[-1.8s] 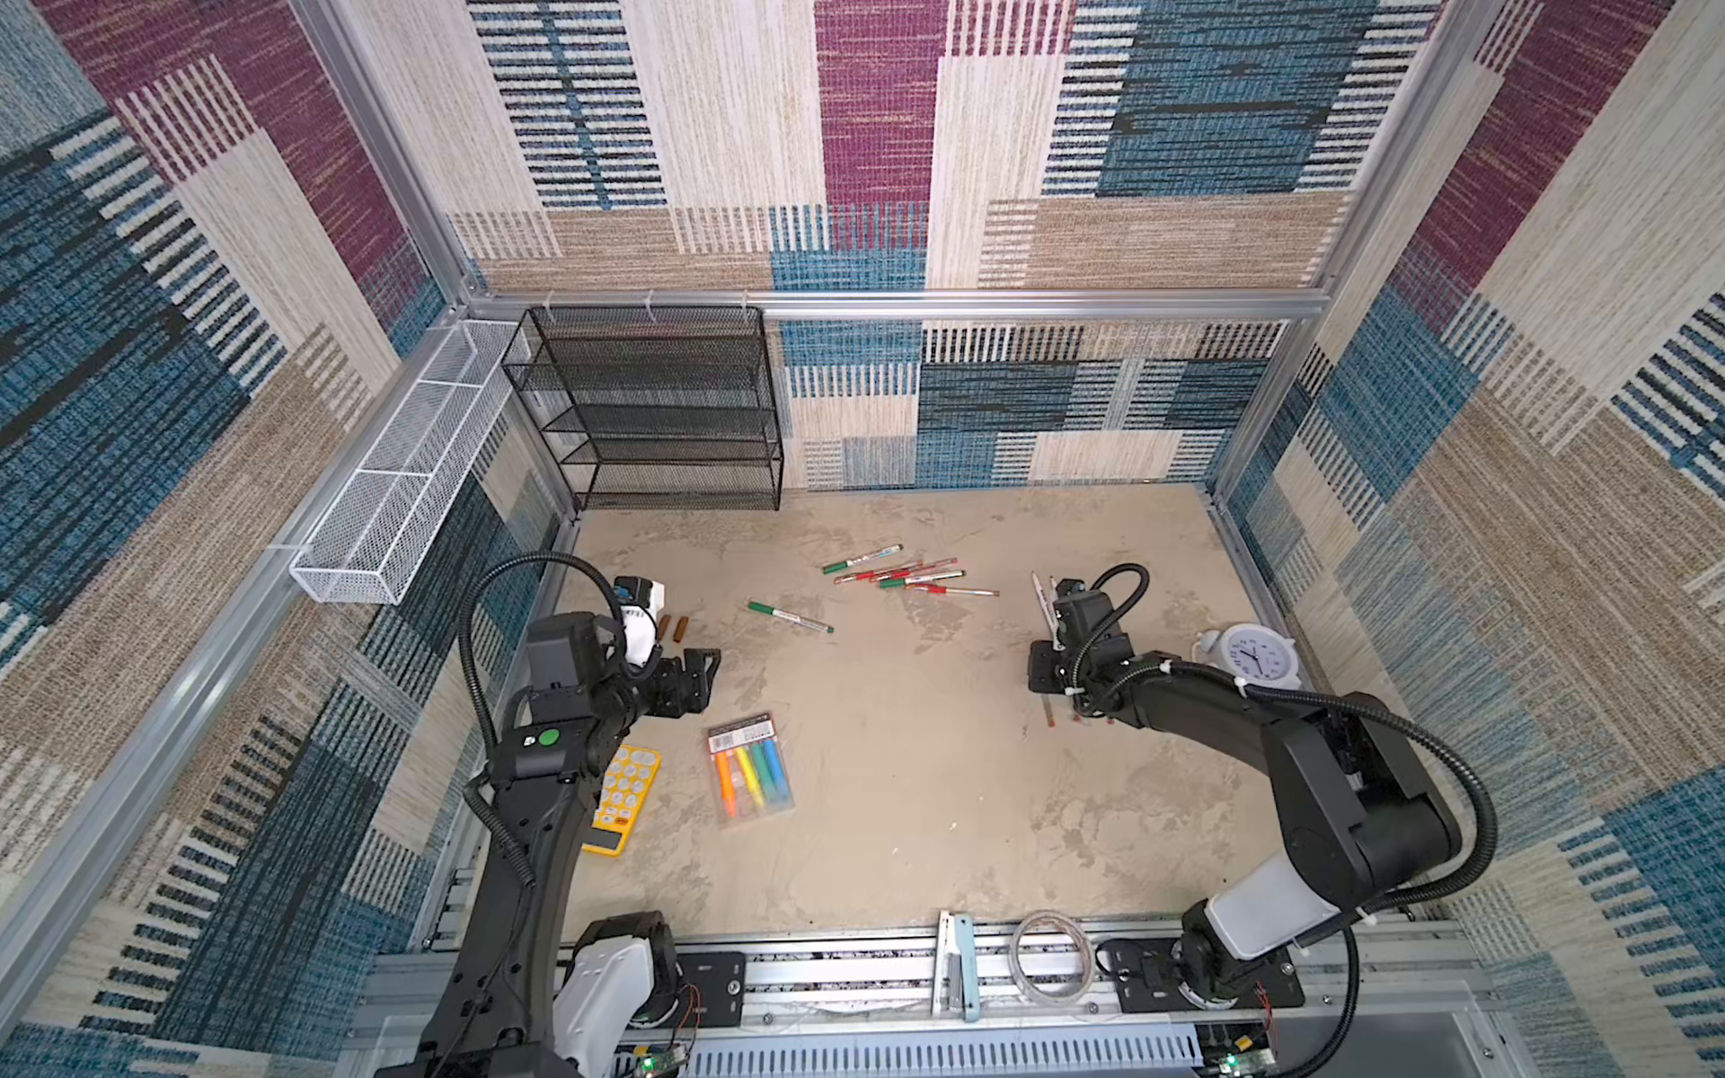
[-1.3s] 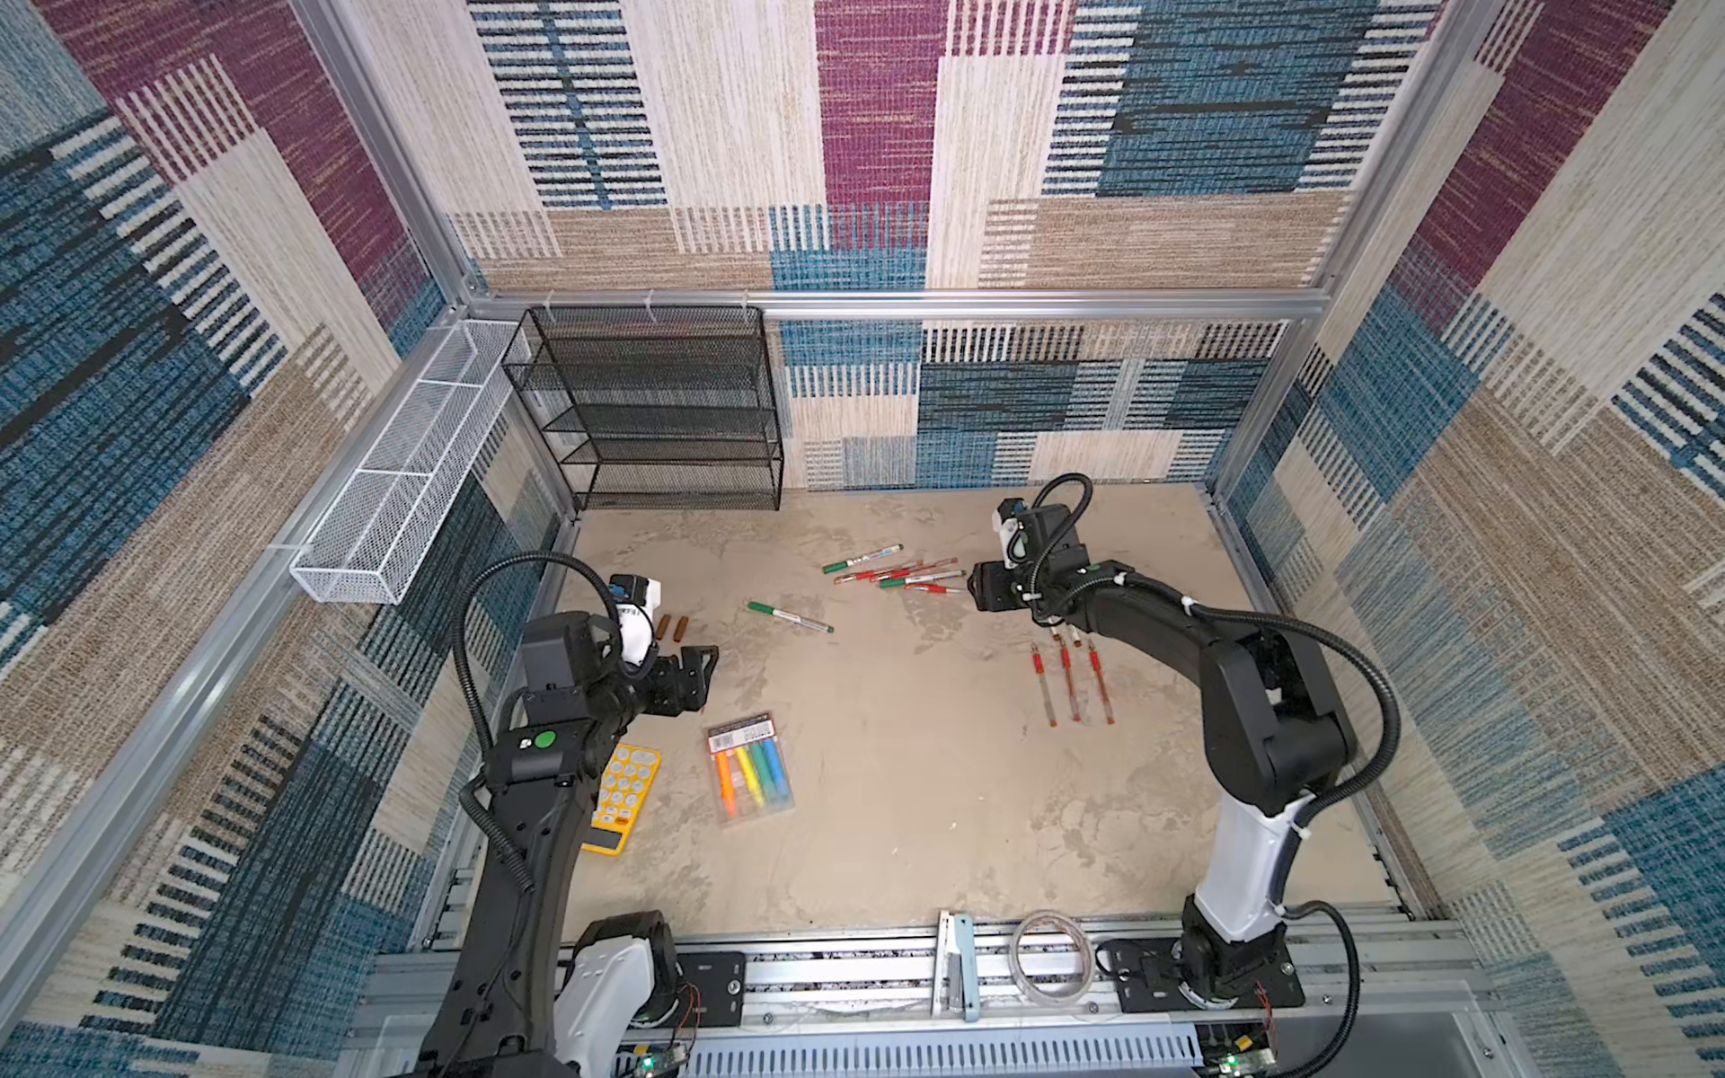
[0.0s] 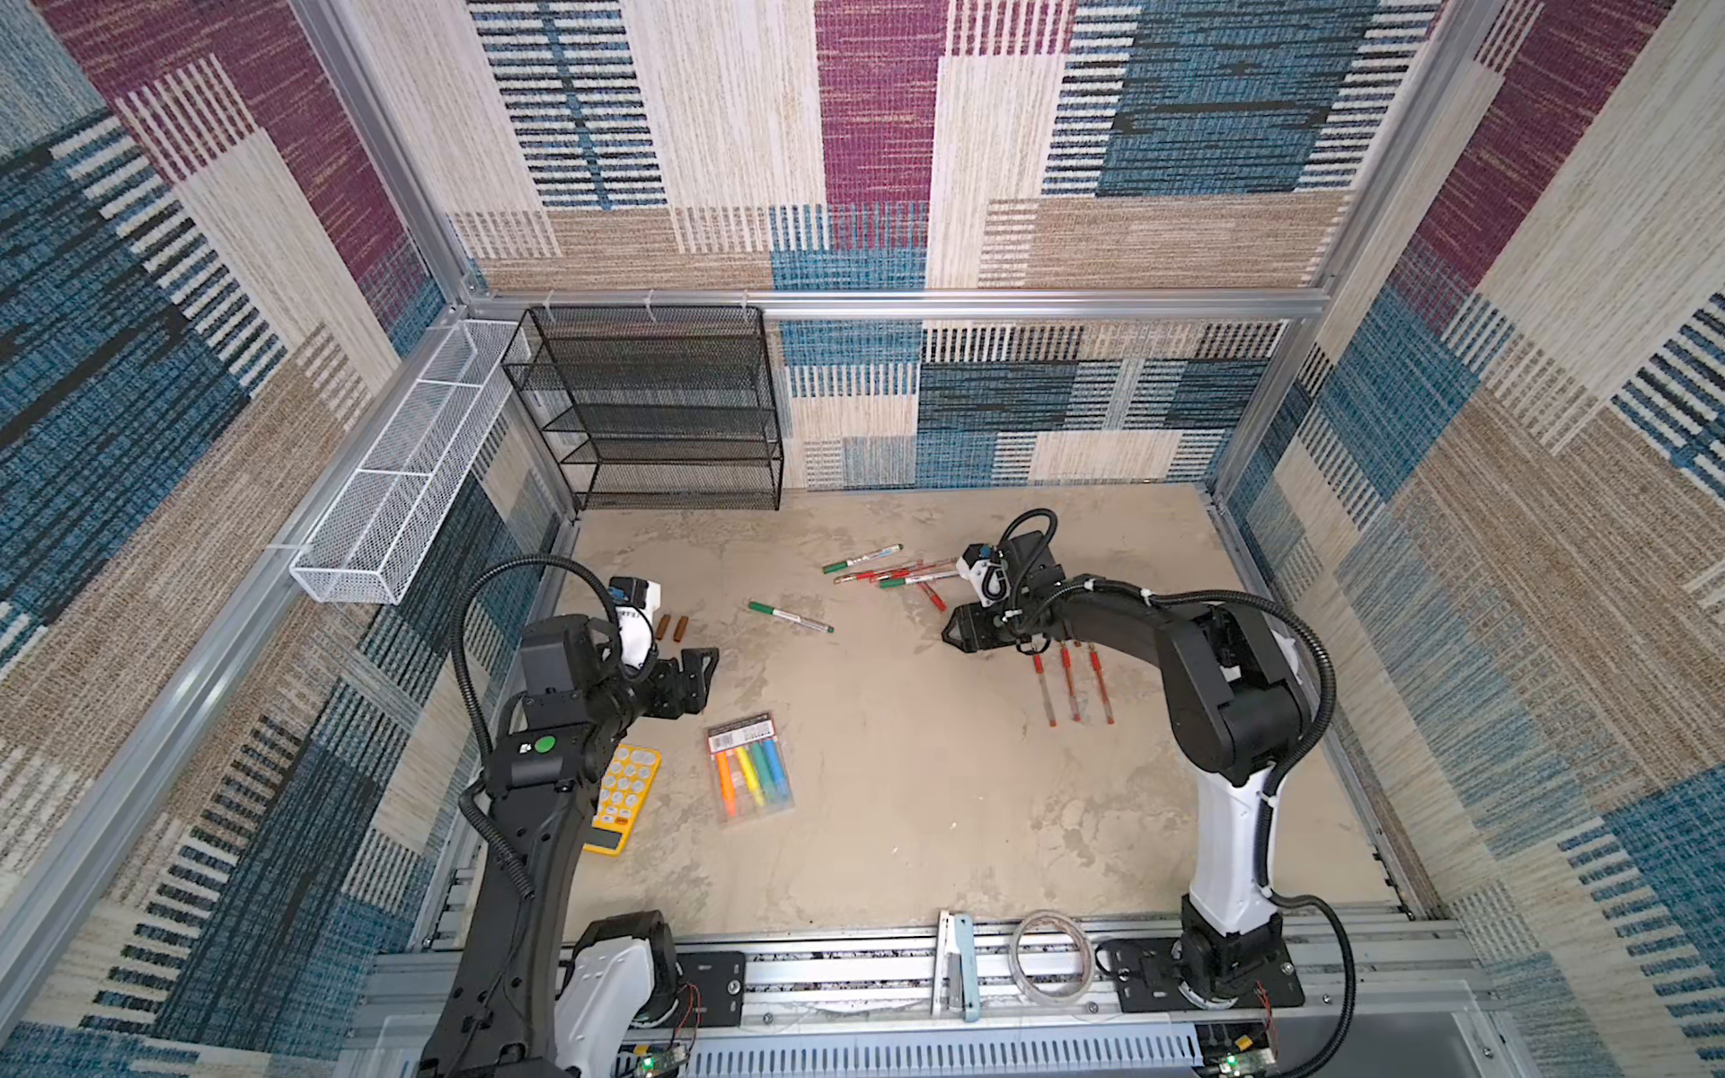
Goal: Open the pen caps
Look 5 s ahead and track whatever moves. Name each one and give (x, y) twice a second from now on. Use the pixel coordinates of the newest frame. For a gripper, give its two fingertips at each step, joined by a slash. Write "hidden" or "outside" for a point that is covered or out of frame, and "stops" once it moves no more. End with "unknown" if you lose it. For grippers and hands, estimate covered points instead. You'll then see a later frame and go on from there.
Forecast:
red pen: (960, 625) (946, 625) (946, 625) (946, 625) (895, 659) (844, 692) (802, 716) (787, 714) (779, 711) (774, 711) (797, 726)
red pen cap: (935, 598) (933, 596) (933, 596) (933, 596) (878, 626) (824, 657) (779, 676) (757, 666) (754, 663) stops
robot's left gripper: (656, 649)/(715, 654) (656, 650)/(715, 654) (655, 648)/(715, 652) (657, 649)/(715, 653) (668, 648)/(724, 653) (735, 658)/(769, 660) (756, 661)/(779, 658) (756, 652)/(763, 651) (754, 650)/(757, 649) (749, 650)/(753, 649) (733, 639)/(736, 638)
robot's right gripper: (943, 638)/(969, 634) (939, 617)/(964, 612) (931, 620)/(947, 615) (940, 625)/(944, 624) (933, 667)/(937, 666) (850, 690)/(854, 688) (786, 699)/(790, 697) (774, 703)/(778, 700) (764, 707)/(777, 696) (761, 710)/(764, 707) (810, 760)/(814, 756)

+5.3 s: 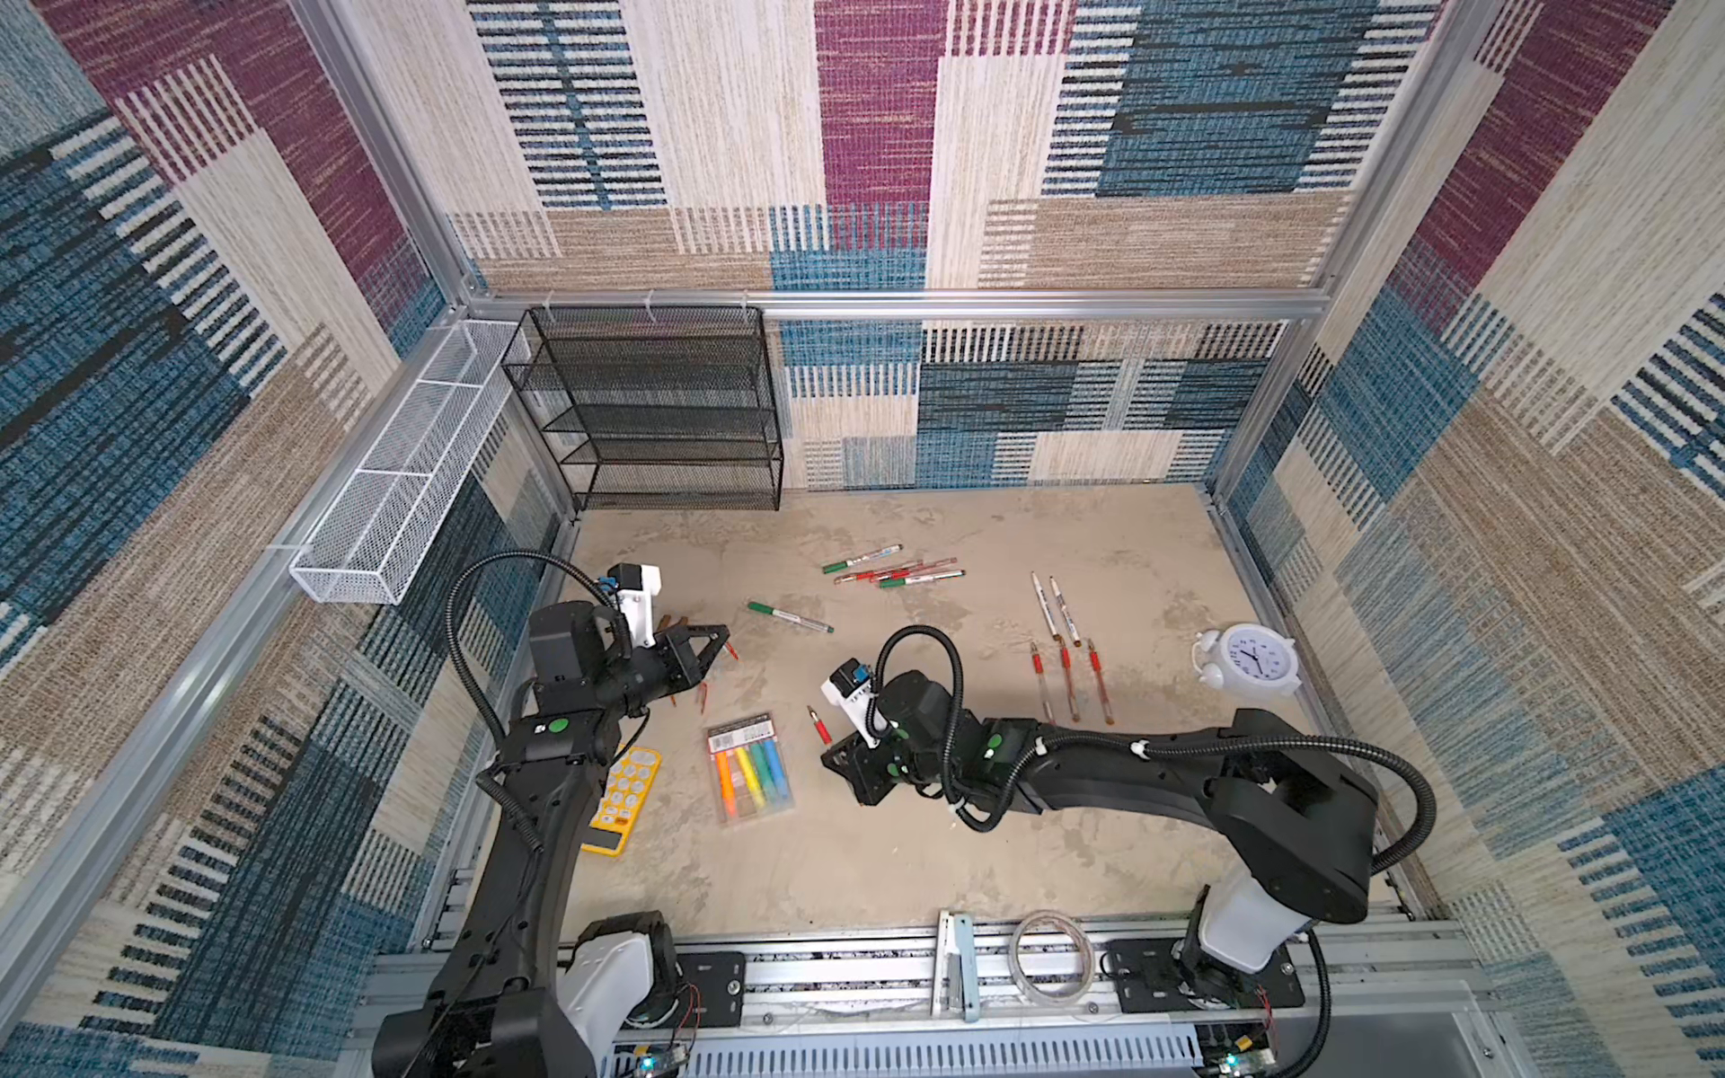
red pen: (833, 747) (879, 714) (938, 714) (957, 716) (969, 709) (985, 680) (1005, 655) (1016, 668) stops
red pen cap: (730, 649) (736, 668) (728, 693) stops
robot's left gripper: (721, 632)/(725, 631) (730, 650)/(735, 648) (728, 679)/(732, 678) (728, 692)/(733, 691) (717, 687)/(737, 683) (696, 667)/(736, 663) (676, 662)/(737, 667) (667, 654)/(728, 658) stops
robot's right gripper: (824, 759)/(828, 756) (866, 726)/(870, 723) (925, 726)/(930, 724) (950, 730)/(955, 728) (957, 721)/(961, 719) (969, 684)/(974, 683) (994, 655)/(998, 654) (1007, 670)/(1012, 669) (1004, 674)/(1015, 673) (1007, 668)/(1024, 666) (963, 633)/(984, 629)

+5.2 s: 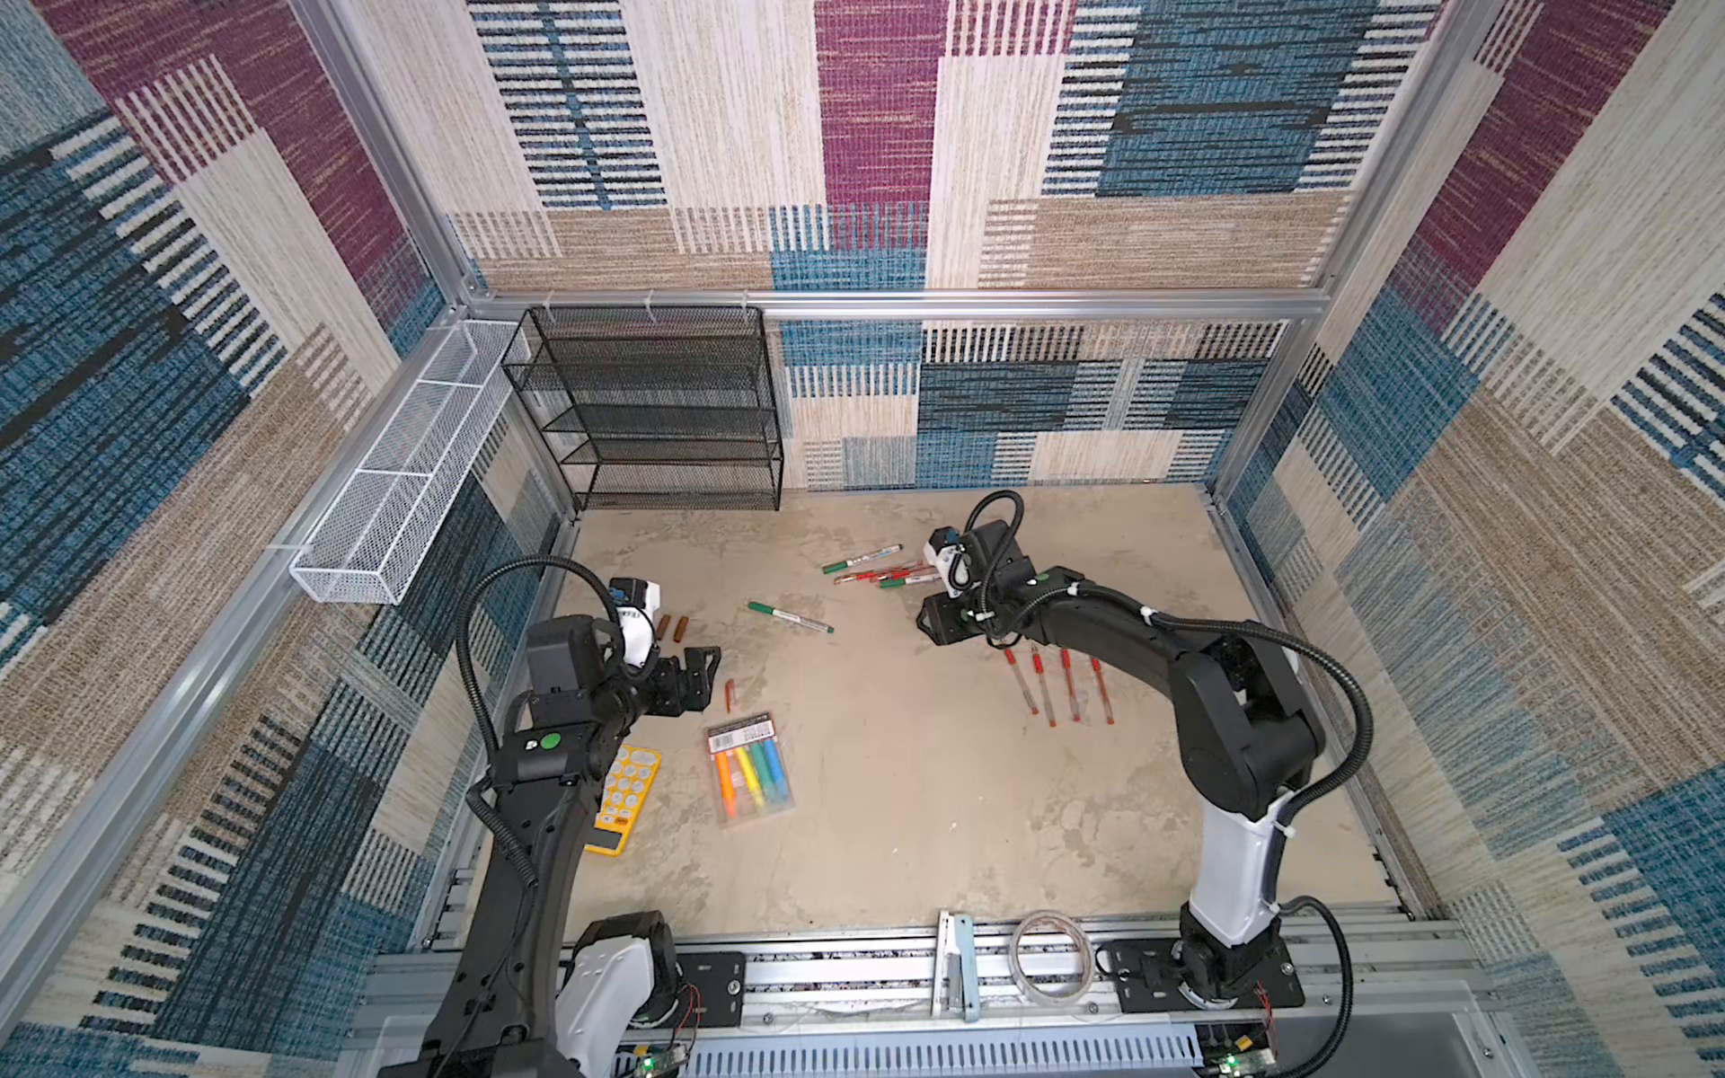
white marker with green end: (792, 617) (792, 617) (792, 617) (792, 620) (839, 663) (890, 709) (891, 702) (865, 666) (803, 681) (774, 698) (765, 702)
green marker cap: (760, 606) (760, 606) (760, 606) (760, 609) (812, 640) (865, 682) (868, 672) (846, 633) (780, 641) (747, 657) (740, 659)
robot's left gripper: (653, 650)/(717, 652) (650, 652)/(714, 654) (653, 653)/(716, 655) (654, 652)/(716, 654) (653, 650)/(716, 653) (655, 650)/(717, 652) (658, 648)/(720, 652) (697, 642)/(745, 645) (739, 651)/(769, 645) (748, 646)/(760, 643) (748, 644)/(753, 643)
robot's right gripper: (919, 622)/(944, 615) (819, 605)/(843, 591) (781, 616)/(802, 603) (787, 624)/(795, 618) (832, 663)/(837, 659) (897, 724)/(908, 717) (908, 723)/(913, 720) (870, 683)/(876, 680) (802, 694)/(807, 690) (769, 708)/(773, 705) (758, 709)/(773, 696)

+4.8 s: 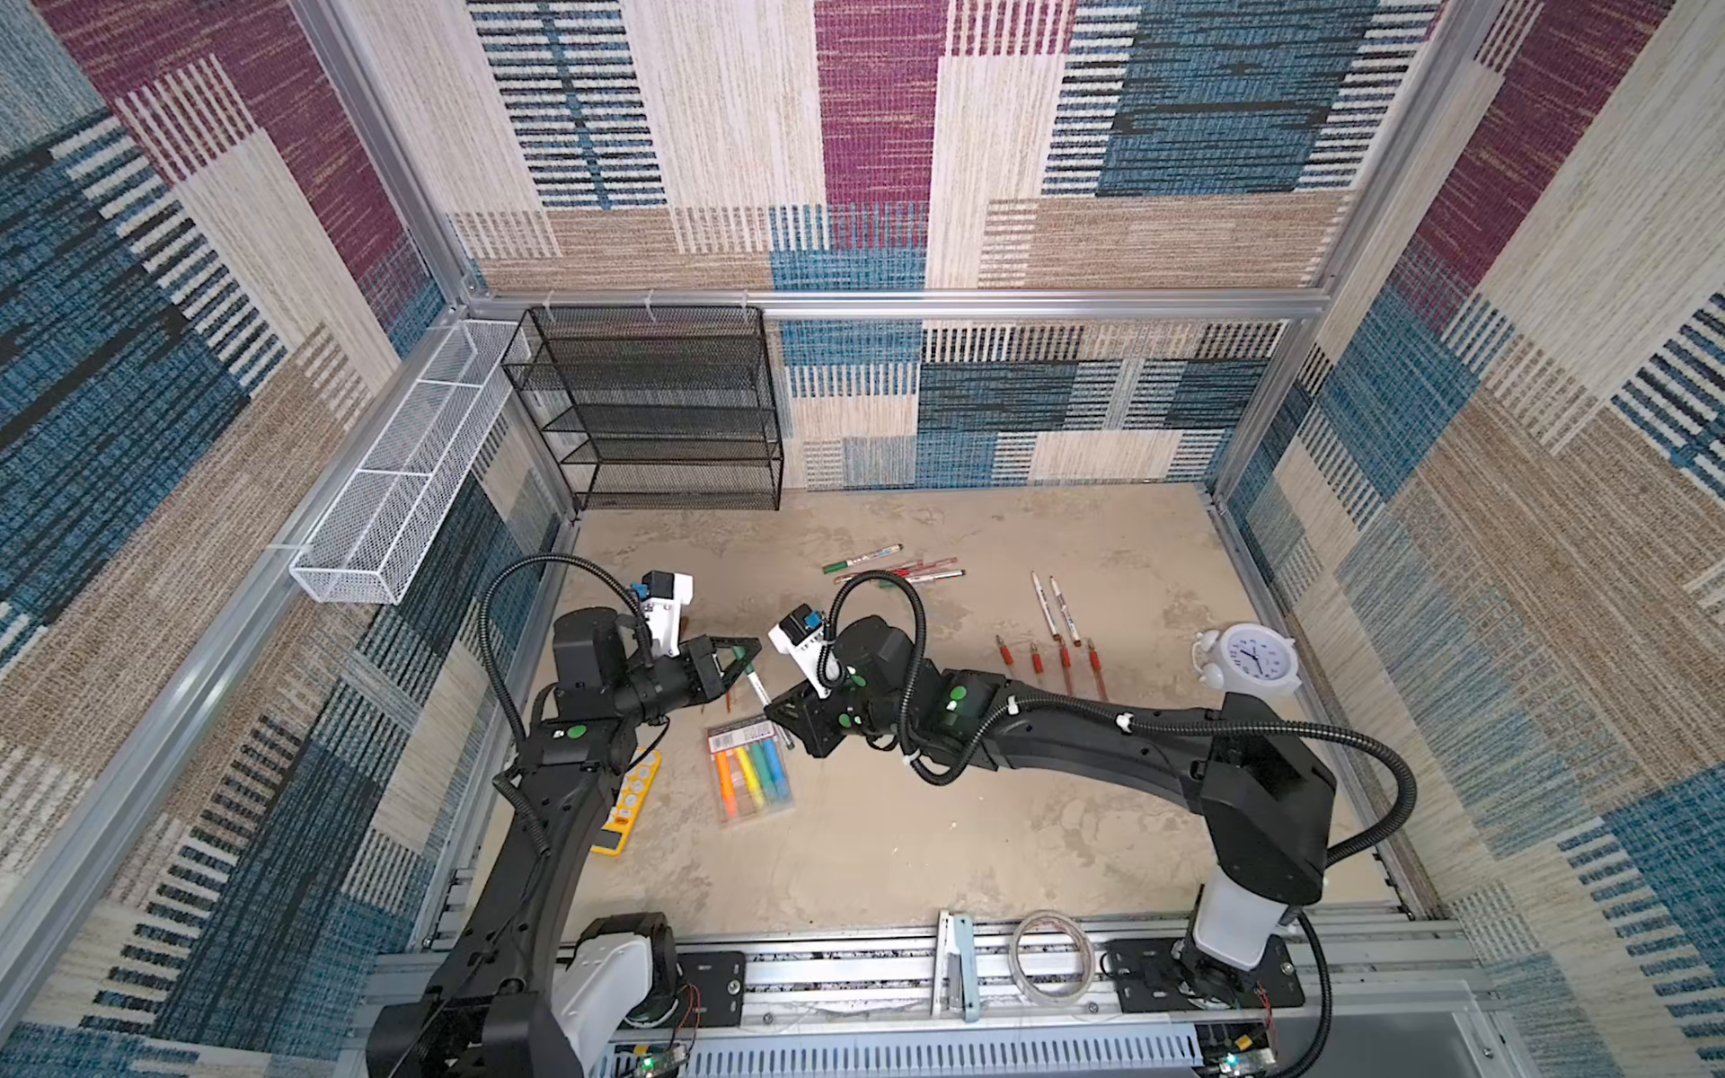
white marker with green end: (768, 703) (760, 701) (764, 709) (828, 754) (884, 737) (936, 722) (950, 720) (959, 717) (974, 678) (990, 632) (1006, 590)
green marker cap: (741, 660) (738, 658) (734, 661) (712, 638) (714, 629) (716, 621) (707, 634) stops
robot's left gripper: (751, 645)/(756, 644) (748, 646)/(753, 644) (748, 654)/(753, 653) (725, 628)/(730, 626) (716, 613)/(723, 612) (718, 629)/(724, 628) (713, 640)/(719, 640) (710, 640)/(726, 639) (696, 618)/(733, 616) (680, 647)/(747, 649) (673, 672)/(741, 681)
robot's right gripper: (767, 711)/(774, 705) (746, 701)/(761, 688) (755, 709)/(760, 705) (812, 756)/(817, 752) (865, 726)/(870, 723) (924, 724)/(929, 721) (939, 720)/(944, 718) (944, 717)/(949, 715) (953, 699)/(959, 696) (973, 634)/(979, 632) (995, 590)/(1001, 589)

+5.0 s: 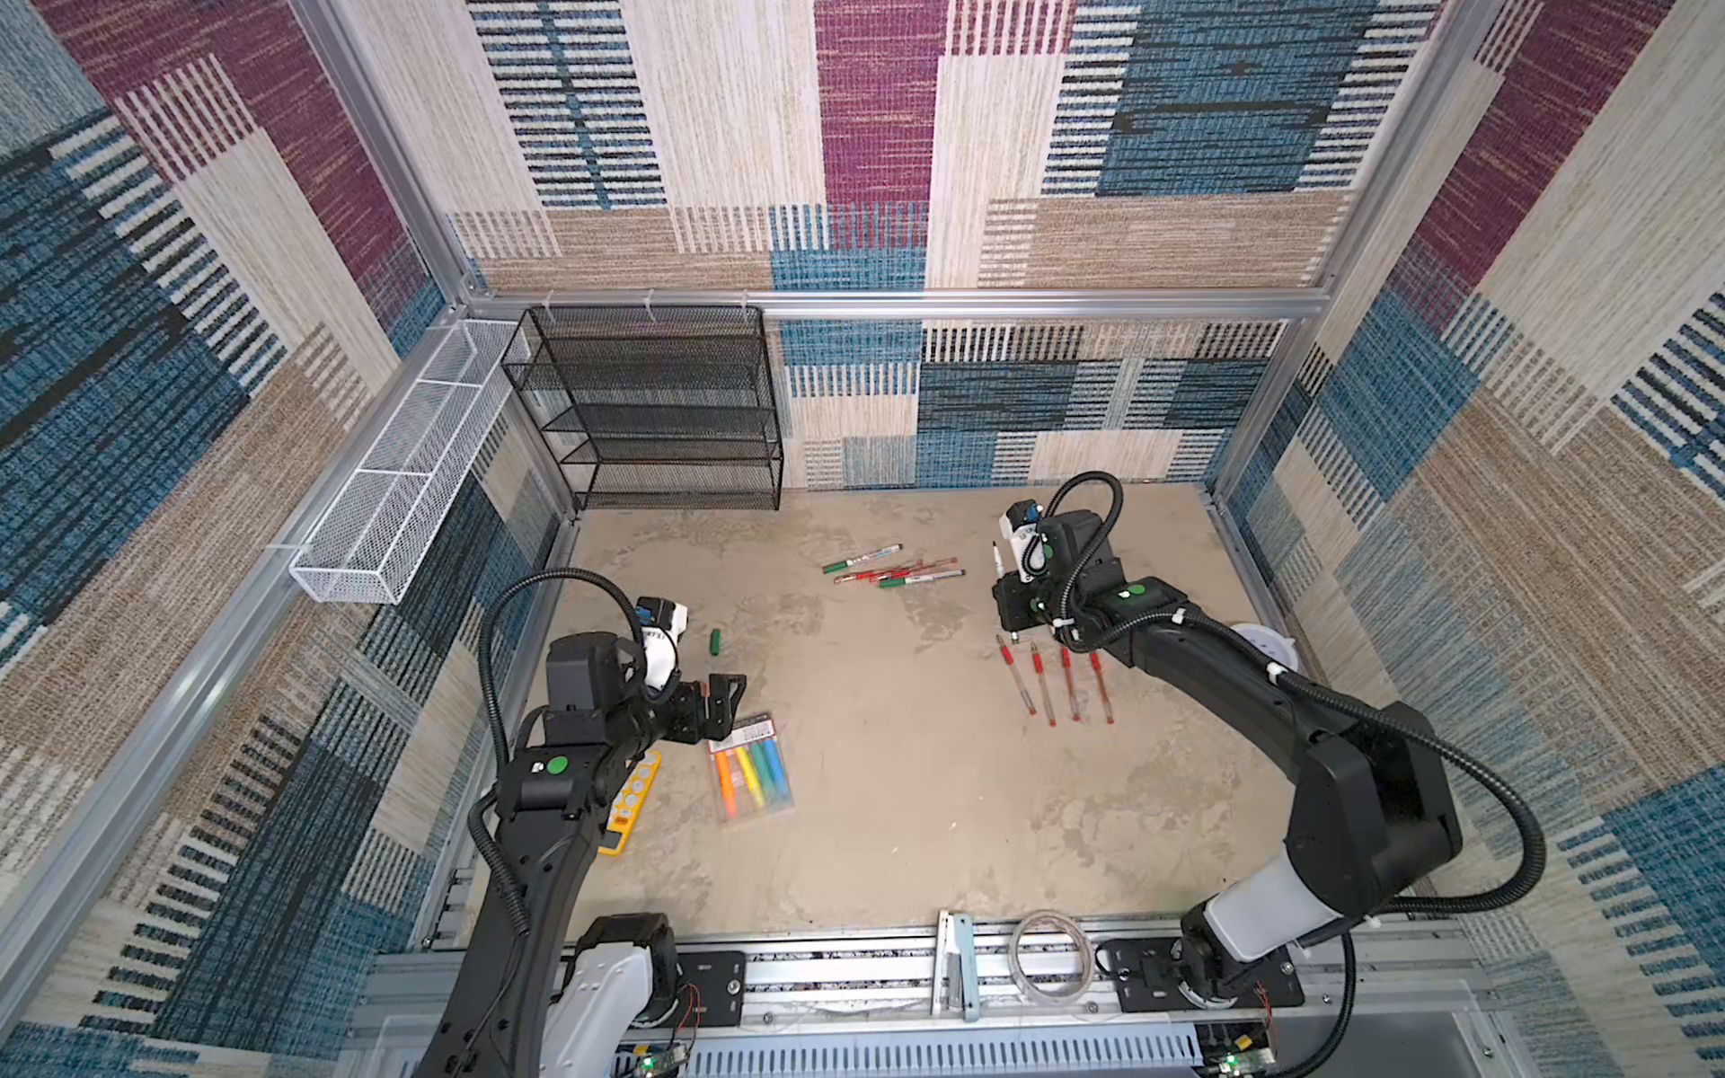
white marker with green end: (922, 579) (922, 579) (922, 579) (922, 579) (922, 579) (922, 581) (922, 583) (920, 590) (914, 610) (908, 620) (911, 638)
robot's right gripper: (994, 592)/(1000, 590) (1007, 579)/(1012, 578) (1006, 594)/(1012, 594) (1003, 591)/(1016, 589) (994, 574)/(1011, 572) (933, 555)/(955, 550) (917, 564)/(938, 560) (921, 588)/(941, 585) (922, 637)/(941, 631) (892, 609)/(913, 599) (901, 626)/(915, 618)

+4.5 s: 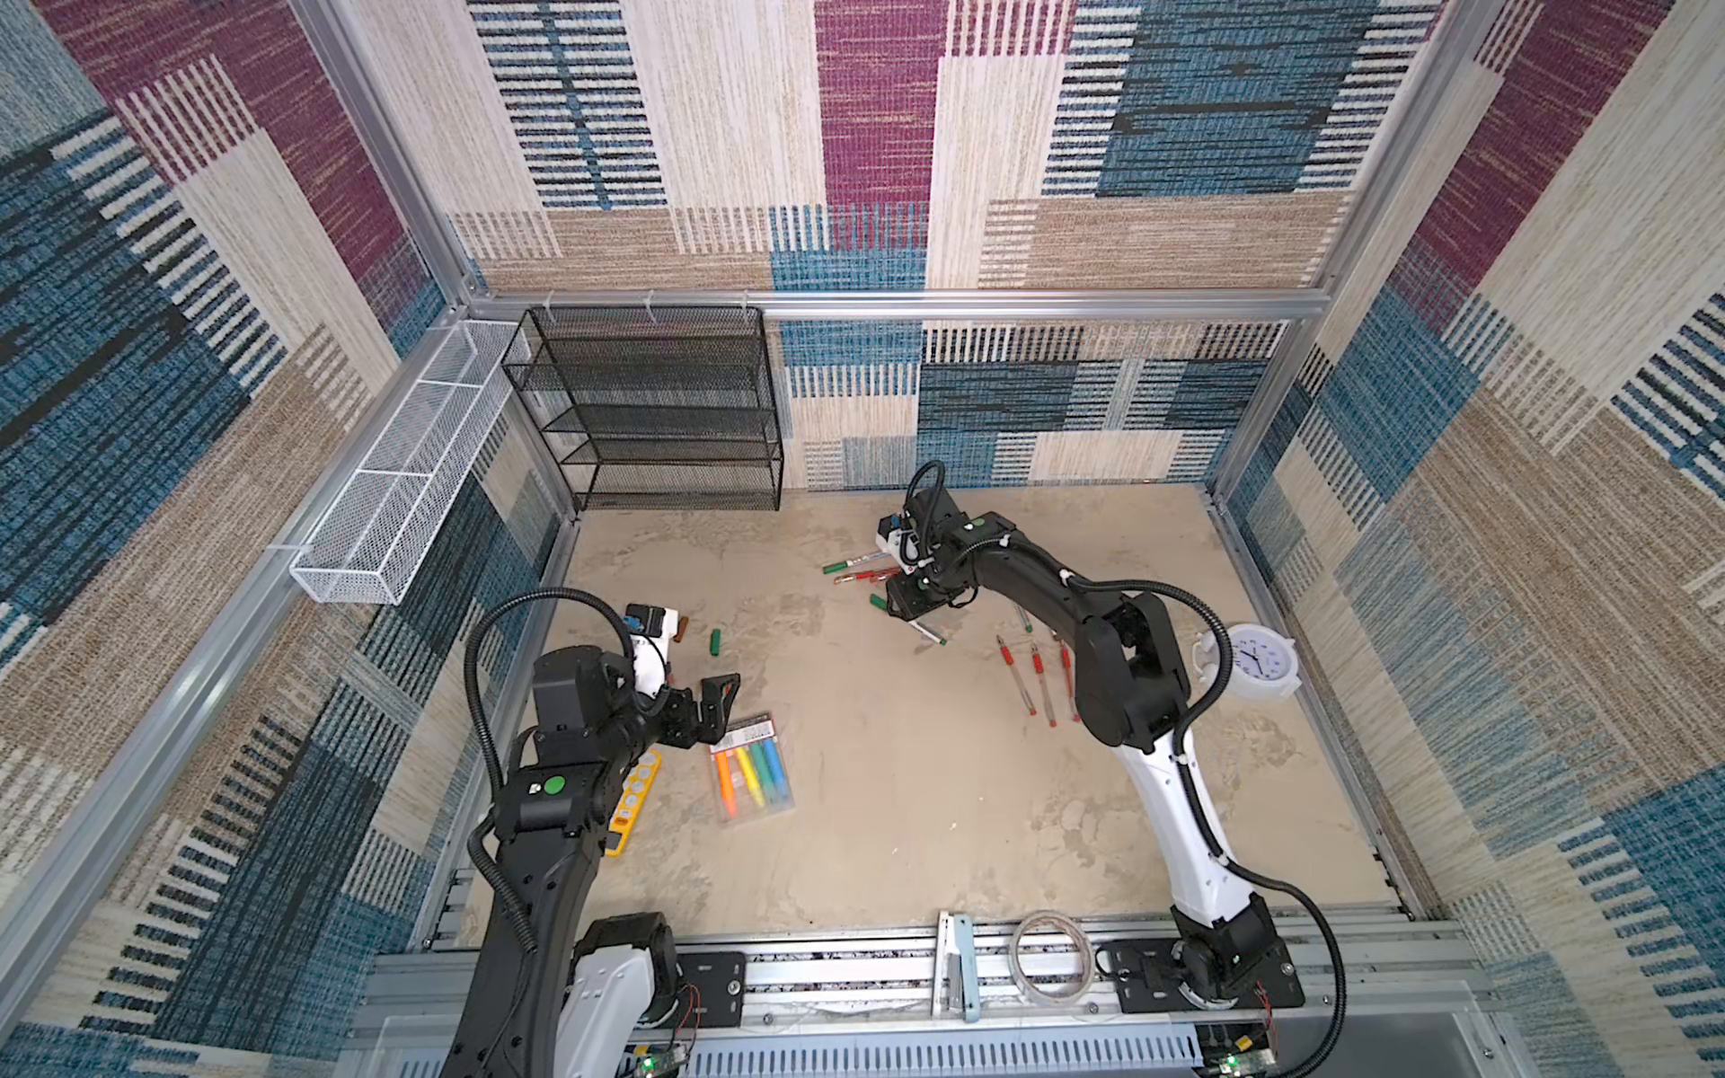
white marker with green end: (908, 620) (911, 638) (916, 664) (865, 674) (813, 685) (785, 700) (775, 706) (781, 715) (828, 749) (870, 735) (908, 733)
green marker cap: (881, 601) (887, 616) (892, 639) (843, 643) (794, 646) (765, 659) (753, 667) (747, 662) (735, 631) (734, 612) (741, 628)
robot's left gripper: (670, 667)/(737, 679) (669, 667)/(737, 679) (671, 667)/(738, 679) (692, 661)/(751, 675) (739, 662)/(776, 671) (757, 656)/(776, 658) (765, 655)/(768, 655) (762, 657)/(766, 657) (742, 616)/(747, 615) (737, 612)/(743, 610) (743, 634)/(749, 633)
robot's right gripper: (893, 609)/(913, 599) (901, 626)/(915, 618) (917, 669)/(920, 667) (894, 676)/(897, 675) (816, 690)/(819, 687) (778, 711)/(781, 708) (769, 714)/(777, 705) (765, 712)/(765, 711) (817, 759)/(820, 756) (863, 737)/(867, 734) (899, 734)/(903, 731)

